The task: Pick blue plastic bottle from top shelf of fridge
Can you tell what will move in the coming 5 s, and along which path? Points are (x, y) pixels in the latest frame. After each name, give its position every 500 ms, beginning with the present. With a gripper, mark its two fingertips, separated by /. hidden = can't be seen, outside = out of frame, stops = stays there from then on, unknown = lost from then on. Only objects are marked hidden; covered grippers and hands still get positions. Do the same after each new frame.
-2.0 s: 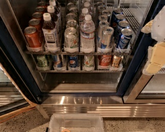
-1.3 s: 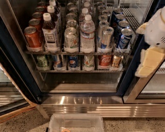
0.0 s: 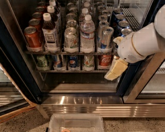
robot gripper with yellow fingers: (105, 77)/(114, 40) (102, 77)/(112, 40) (97, 86)/(109, 47) (90, 96)/(105, 55) (81, 101)/(101, 61) (70, 94)/(96, 55) (59, 88)/(90, 48) (53, 91)/(82, 49) (40, 97)/(68, 53) (30, 97)/(60, 52) (20, 97)/(53, 52)

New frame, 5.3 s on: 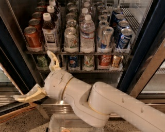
robot gripper with yellow fingers: (13, 97)/(48, 52) (3, 102)/(37, 46) (0, 103)/(34, 44) (0, 106)/(30, 49) (0, 116)/(15, 64) (0, 112)/(15, 64) (0, 103)/(28, 58) (3, 89)/(47, 52) (14, 72)/(66, 47) (23, 73)/(69, 49) (25, 73)/(68, 51)

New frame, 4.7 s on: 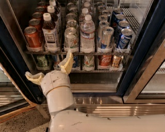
robot gripper with yellow fingers: (26, 73)/(70, 50) (25, 73)/(67, 51) (22, 70)/(61, 49) (27, 61)/(54, 49) (28, 57)/(53, 48) (26, 54)/(57, 45) (24, 52)/(60, 43) (29, 49)/(50, 42) (36, 47)/(39, 45) (36, 47)/(45, 44) (34, 47)/(51, 43)

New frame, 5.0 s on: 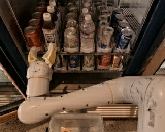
robot gripper with yellow fingers: (34, 47)/(51, 43) (35, 46)/(52, 42) (37, 43)/(53, 40) (39, 40)/(55, 38) (41, 41)/(58, 38) (42, 42)/(60, 40) (43, 44)/(63, 41) (42, 42)/(62, 39) (42, 36)/(62, 33) (42, 34)/(62, 31) (43, 35)/(62, 33)

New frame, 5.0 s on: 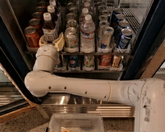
tea bottle with white cap: (50, 32) (51, 32) (50, 31) (47, 31) (39, 29) (36, 24) (36, 24) (43, 34) (46, 48) (42, 65) (42, 71)
robot gripper with yellow fingers: (43, 35)/(62, 33) (44, 35)/(61, 32) (43, 35)/(59, 33) (40, 34)/(56, 31) (33, 30)/(50, 26) (28, 26)/(48, 20) (28, 26)/(48, 20) (35, 39)/(56, 33) (36, 54)/(59, 48) (33, 72)/(56, 62) (32, 77)/(55, 67)

